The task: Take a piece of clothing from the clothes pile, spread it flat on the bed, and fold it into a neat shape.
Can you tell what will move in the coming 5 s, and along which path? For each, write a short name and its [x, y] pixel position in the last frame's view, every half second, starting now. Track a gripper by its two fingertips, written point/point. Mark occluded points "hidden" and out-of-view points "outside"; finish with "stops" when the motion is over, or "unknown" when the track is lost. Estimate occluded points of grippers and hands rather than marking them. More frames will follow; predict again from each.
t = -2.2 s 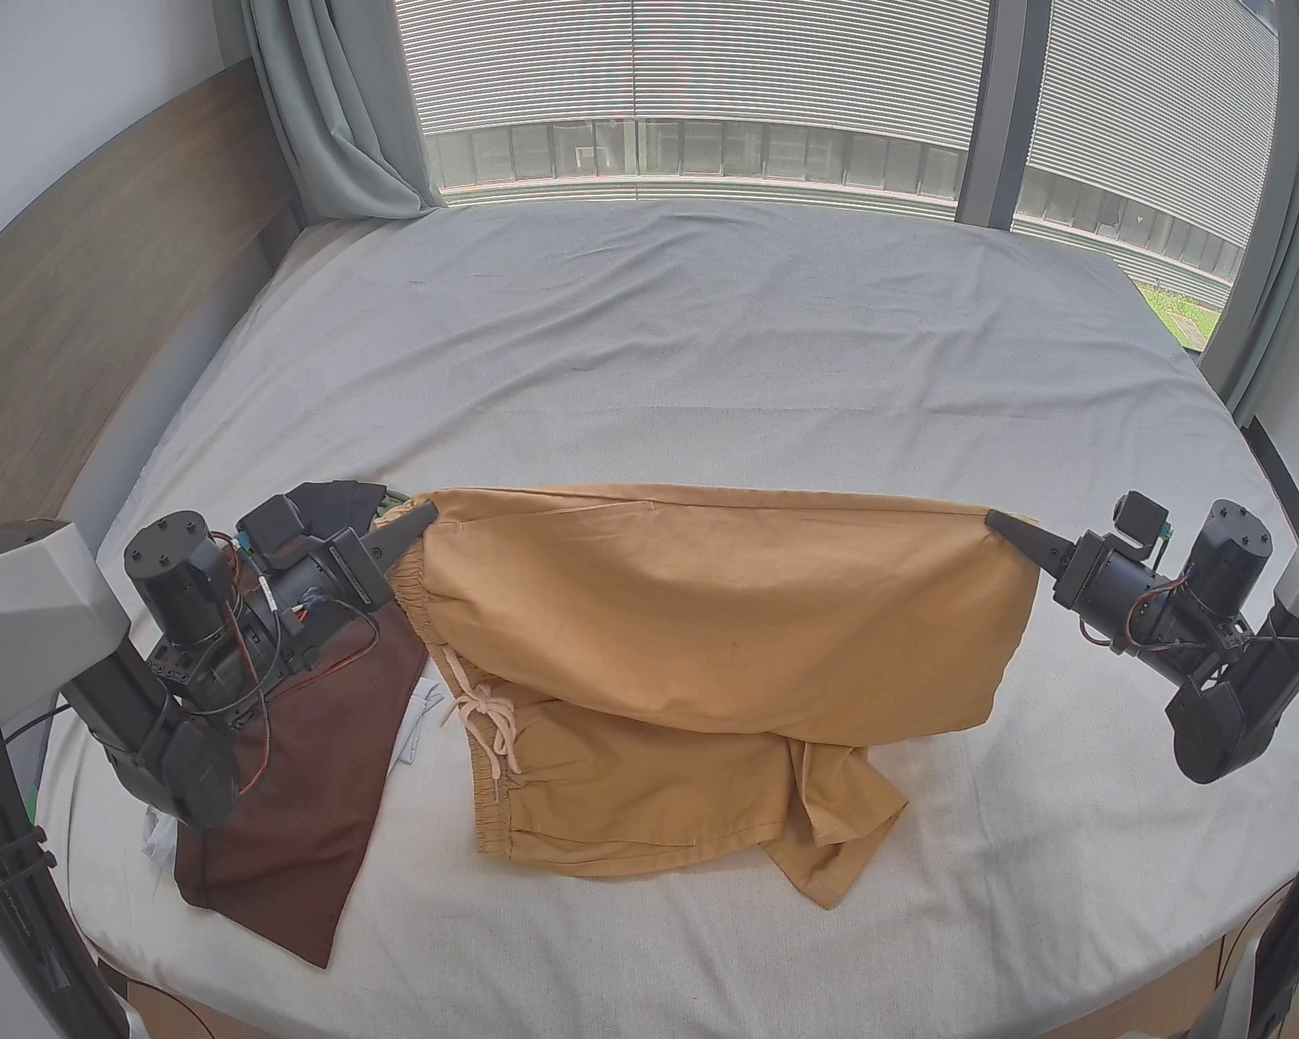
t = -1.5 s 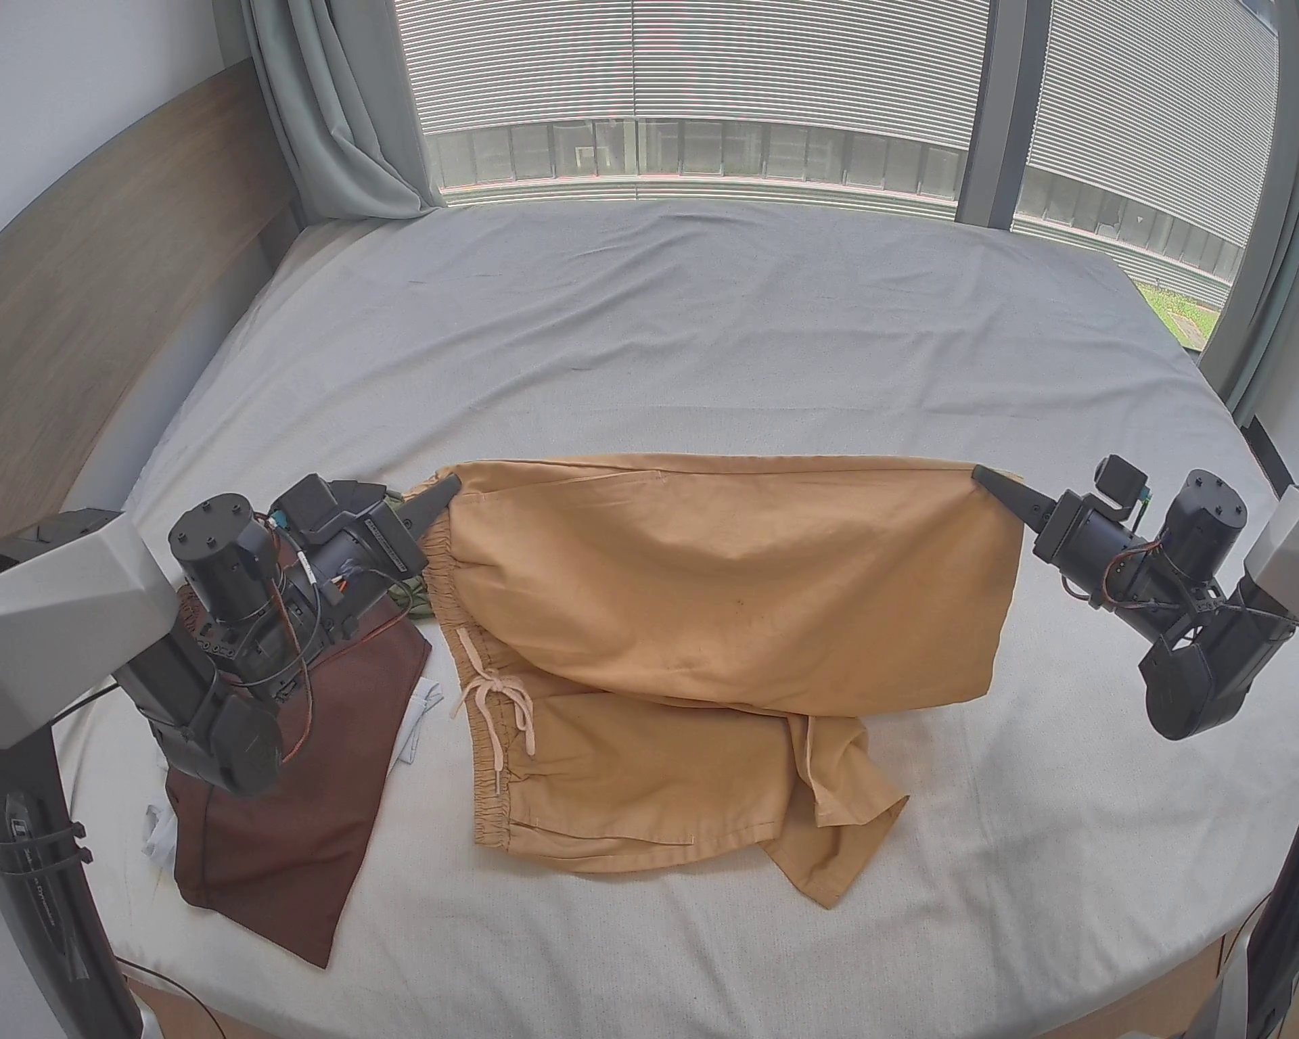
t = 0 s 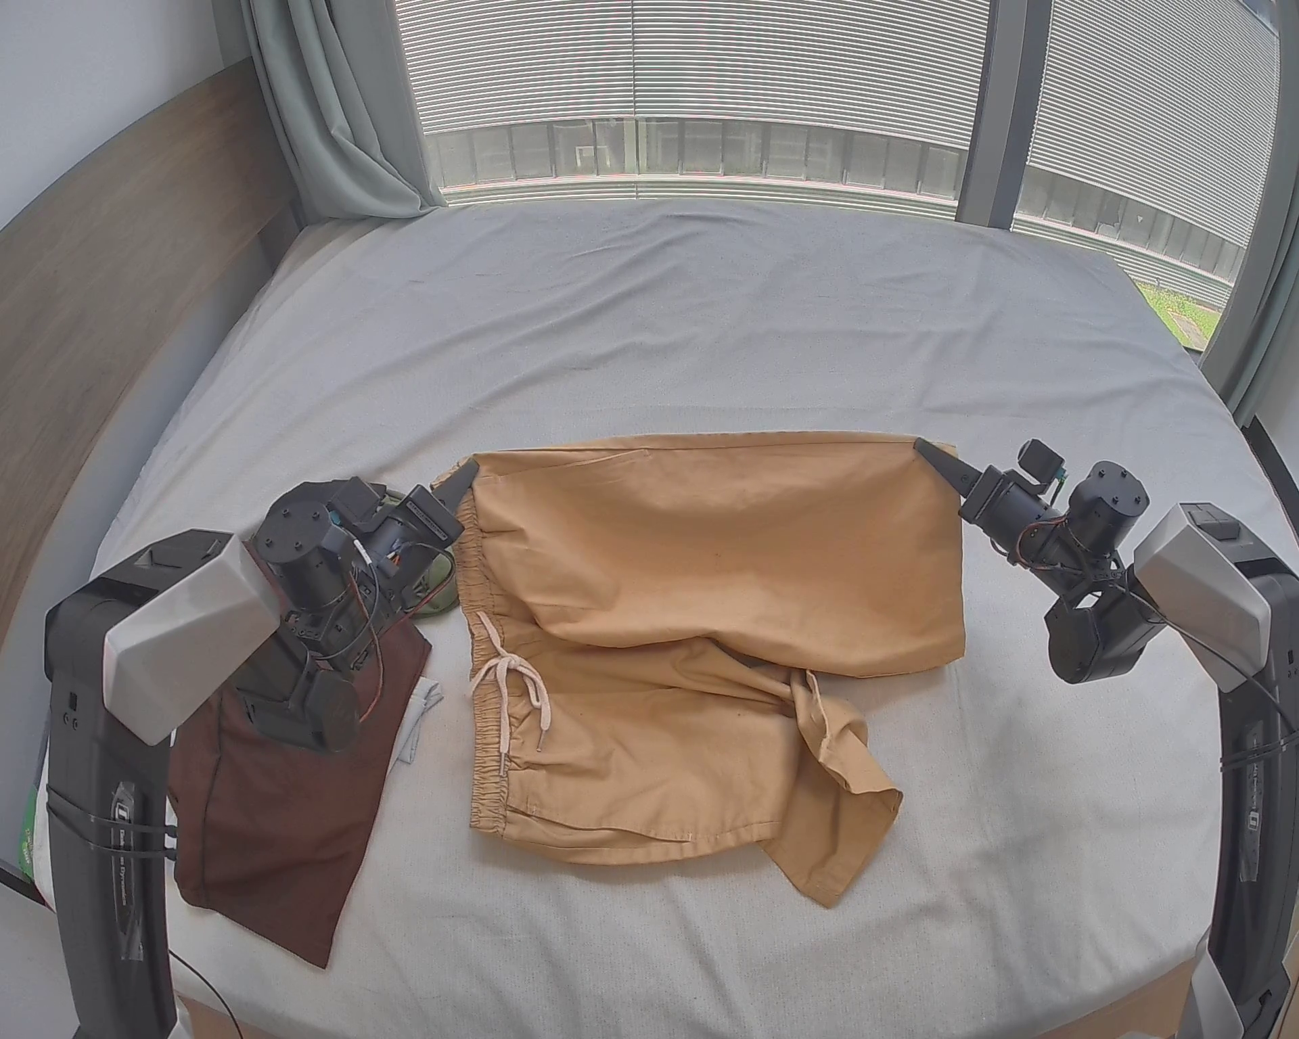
tan drawstring shorts: [694, 637] [687, 652] [679, 668] [676, 674] [676, 674] [676, 674] [676, 674] [676, 674] [676, 674] [680, 674] [687, 673]
robot's left gripper: [471, 472]/[474, 469] [453, 500]/[492, 460] [457, 540]/[500, 503] [432, 604]/[475, 582] [391, 620]/[436, 630] [414, 658]/[467, 700] [419, 665]/[472, 706] [422, 668]/[475, 709] stops
robot's right gripper: [920, 441]/[922, 442] [907, 452]/[932, 464] [893, 533]/[923, 535] [887, 603]/[920, 580] [881, 673]/[914, 623] [856, 729]/[893, 667] [816, 778]/[854, 708] [796, 789]/[837, 720] [814, 745]/[824, 732] [865, 698]/[868, 695] [927, 631]/[930, 628]

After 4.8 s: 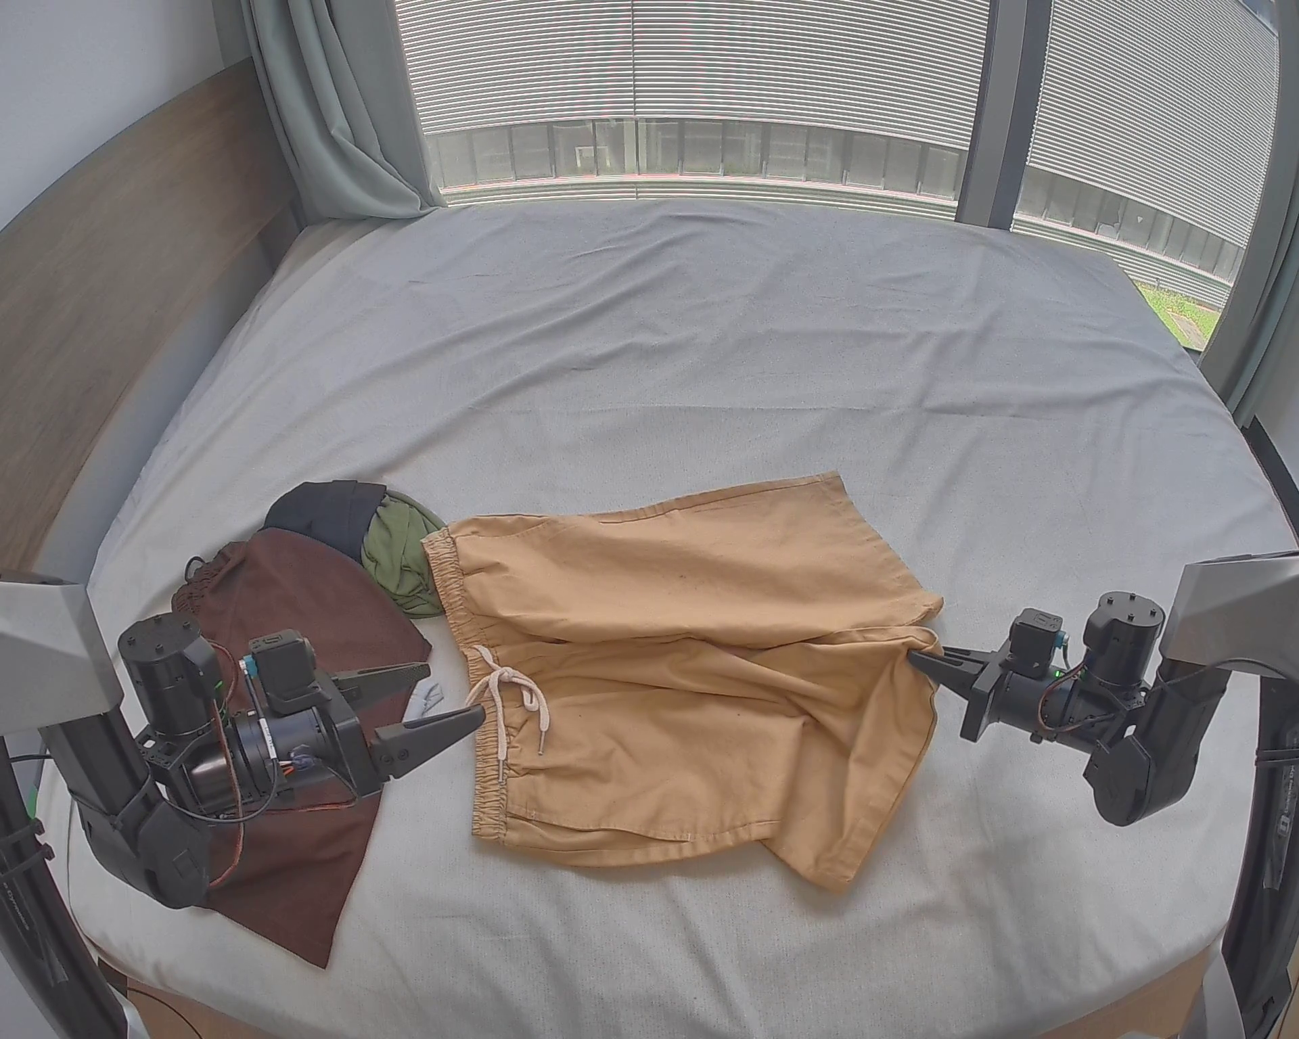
robot's right gripper: [911, 651]/[914, 648] [930, 615]/[934, 612] [926, 587]/[929, 585] [926, 583]/[929, 581] [910, 625]/[962, 590] [922, 707]/[970, 670] [925, 789]/[966, 756] [908, 822]/[945, 796] [884, 827]/[919, 809] [910, 788]/[940, 772] [912, 782]/[941, 765]

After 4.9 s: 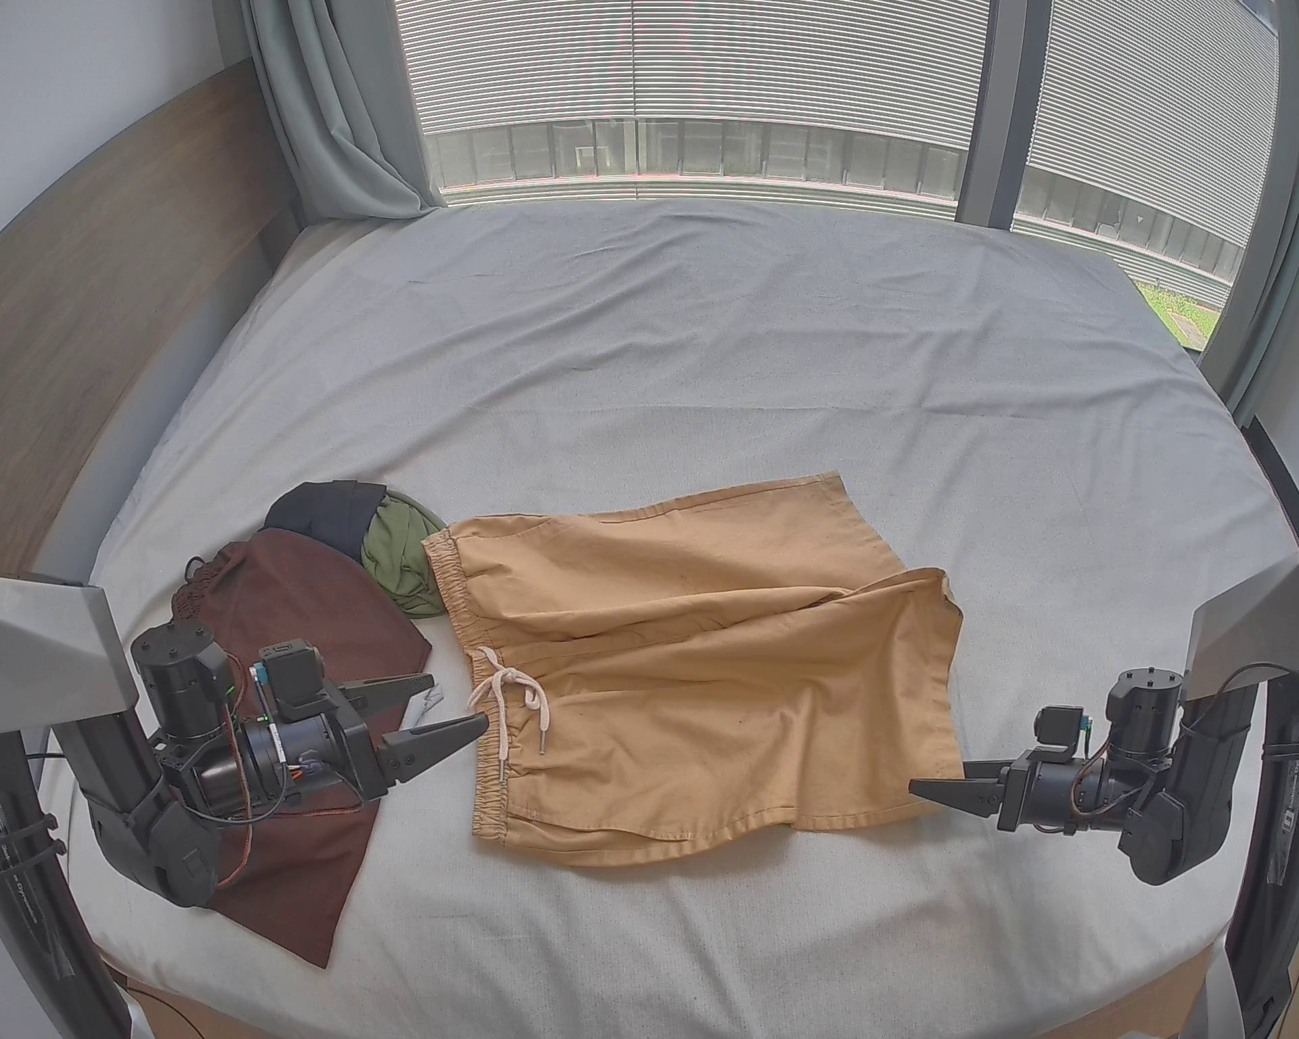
tan drawstring shorts: [696, 668] [696, 668] [696, 668] [696, 668] [696, 668] [696, 668] [696, 668] [696, 673] [696, 685] [698, 703] [698, 708]
robot's left gripper: [433, 682]/[484, 723] [433, 684]/[484, 724] [435, 710]/[484, 747] [441, 754]/[487, 784] [458, 787]/[505, 812] [474, 810]/[524, 830] [488, 812]/[538, 827] [510, 823]/[514, 824] [474, 824]/[478, 825] [451, 853]/[455, 855] [454, 855]/[458, 857]
robot's right gripper: [912, 782]/[942, 765] [927, 771]/[929, 770] [928, 770]/[930, 769] [927, 771]/[929, 770] [927, 772]/[928, 771] [927, 773]/[928, 772] [927, 773]/[928, 772] [930, 777]/[932, 776] [953, 794]/[954, 793] [955, 835]/[957, 833] [954, 840]/[958, 837]

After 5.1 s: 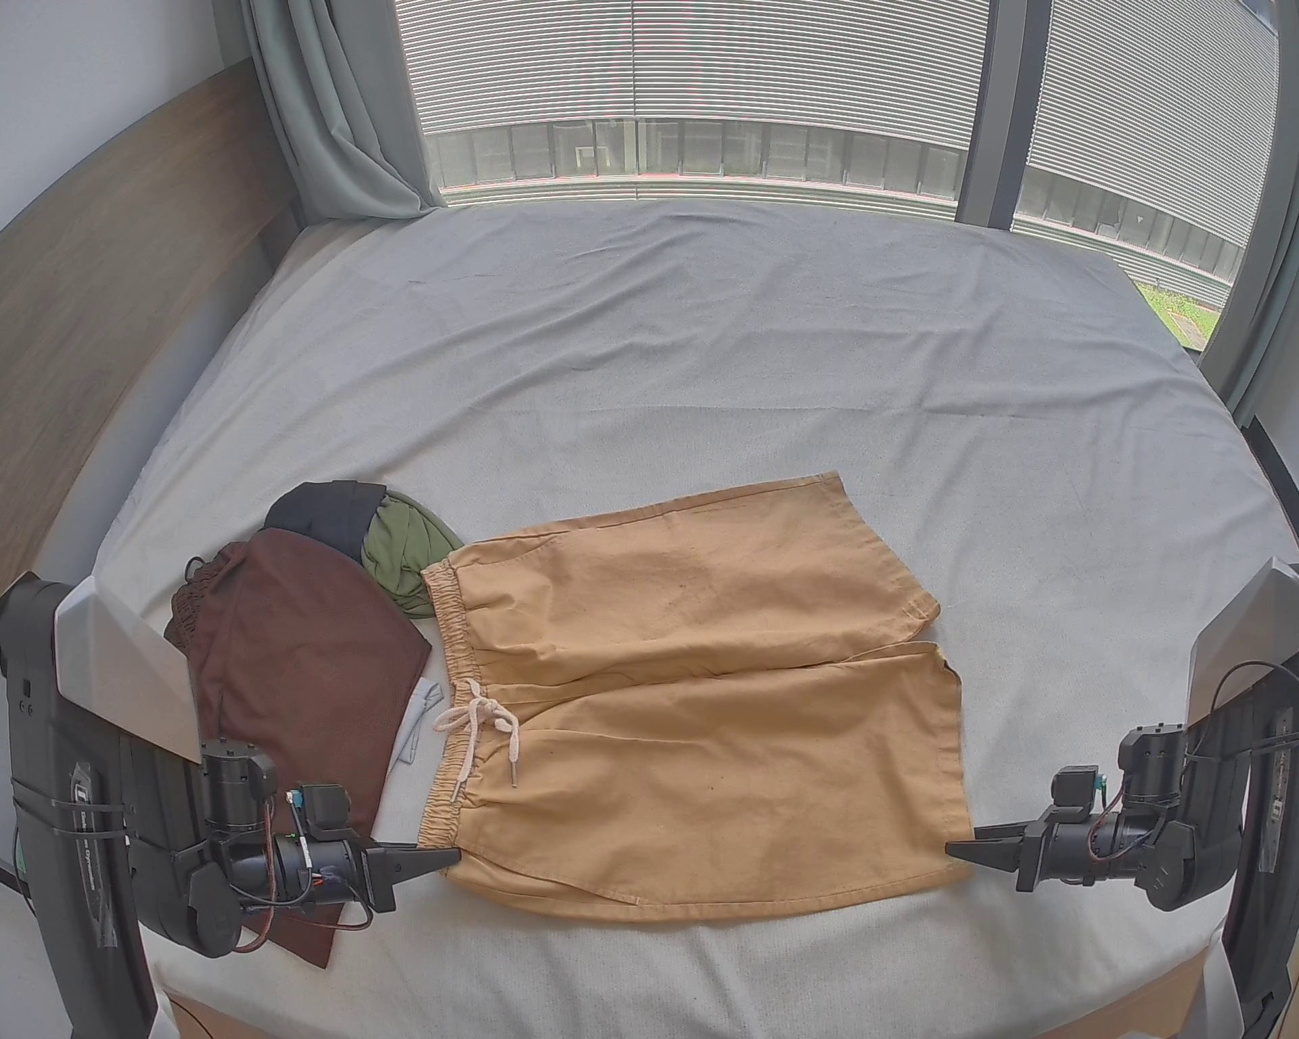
tan drawstring shorts: [698, 708] [698, 708] [698, 709] [698, 713] [696, 724] [696, 714] [695, 696] [694, 678] [694, 666] [694, 653] [694, 641]
robot's left gripper: [454, 855]/[458, 857] [456, 859]/[460, 861] [457, 858]/[461, 861] [454, 865]/[458, 867] [441, 889]/[445, 892] [448, 847]/[451, 849] [448, 780]/[452, 782] [445, 762]/[448, 763] [437, 738]/[440, 739] [431, 724]/[434, 725] [424, 711]/[427, 712]
robot's right gripper: [949, 844]/[962, 834] [929, 862]/[964, 834] [940, 856]/[949, 849] [946, 863]/[948, 862] [950, 877]/[952, 875] [954, 843]/[956, 841] [964, 779]/[966, 777] [970, 760]/[972, 759] [977, 743]/[978, 741] [986, 707]/[988, 705] [987, 684]/[988, 683]

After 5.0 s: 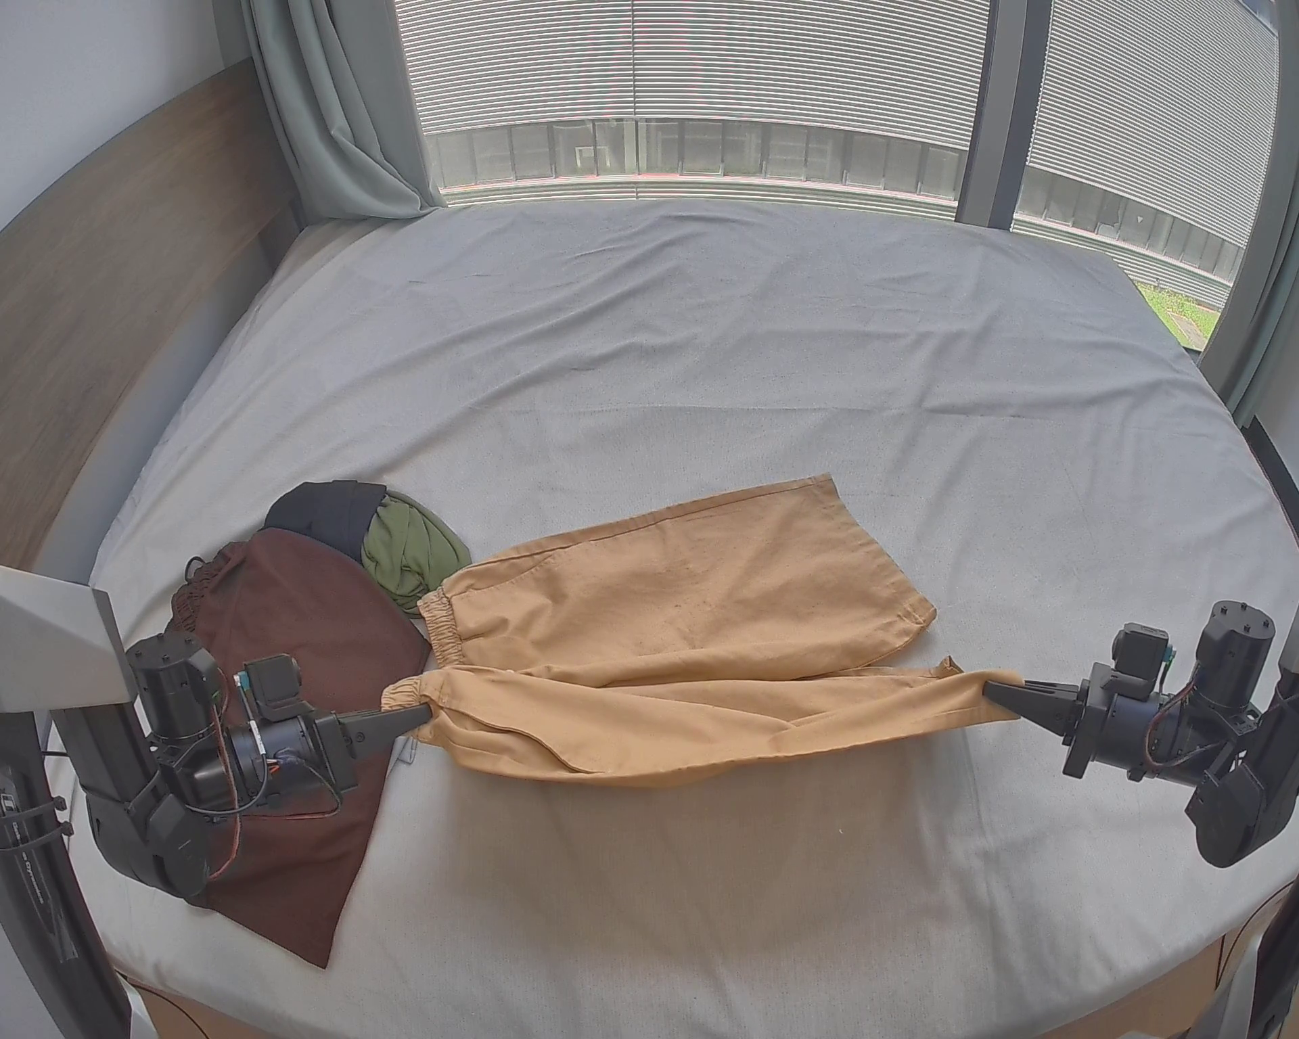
tan drawstring shorts: [694, 641] [693, 627] [693, 616] [696, 608] [698, 601] [695, 598] [689, 605] [681, 607] stops
robot's left gripper: [424, 711]/[427, 712] [418, 699]/[421, 700] [411, 676]/[414, 676] [406, 632]/[409, 631] [410, 616]/[413, 615] [412, 606]/[416, 604] [422, 616]/[425, 614] [434, 615]/[440, 612] [408, 612]/[457, 588] [401, 597]/[449, 572] [394, 578]/[442, 553]
robot's right gripper: [987, 684]/[988, 683] [989, 656]/[990, 654] [971, 588]/[973, 587] [957, 518]/[958, 517] [944, 482]/[946, 482] [924, 444]/[925, 444] [895, 452]/[897, 452] [880, 463]/[882, 464] [855, 486]/[895, 493] [858, 555]/[900, 559] [849, 579]/[894, 579]

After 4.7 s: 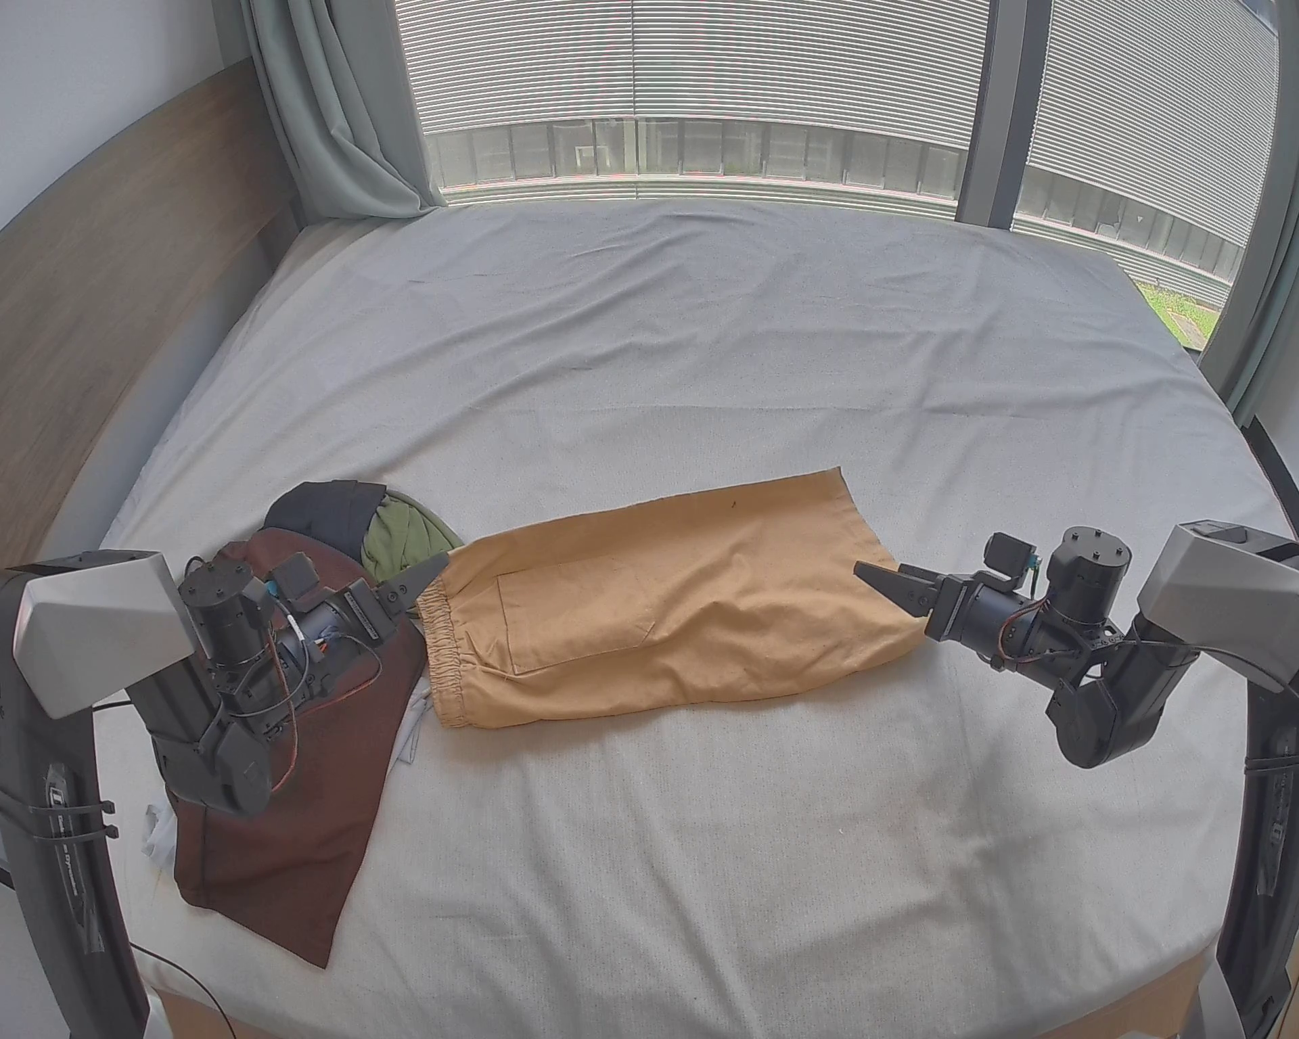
tan drawstring shorts: [676, 607] [676, 607] [676, 607] [676, 607] [676, 607] [676, 607] [676, 607] [680, 613] [690, 639] [709, 680] [723, 706]
robot's left gripper: [397, 586]/[445, 561] [394, 576]/[443, 551] [425, 597]/[475, 577] [426, 596]/[477, 577] [424, 596]/[475, 577] [424, 597]/[475, 577] [423, 594]/[474, 575] [425, 594]/[477, 576] [430, 601]/[486, 589] [428, 608]/[488, 611] [430, 617]/[491, 623]
robot's right gripper: [859, 564]/[902, 566] [847, 584]/[891, 584] [828, 622]/[874, 621] [809, 664]/[856, 662] [789, 672]/[837, 679] [756, 653]/[803, 668] [738, 646]/[779, 663] [759, 666]/[762, 667] [778, 701]/[781, 702] [812, 770]/[815, 770] [820, 793]/[828, 791]

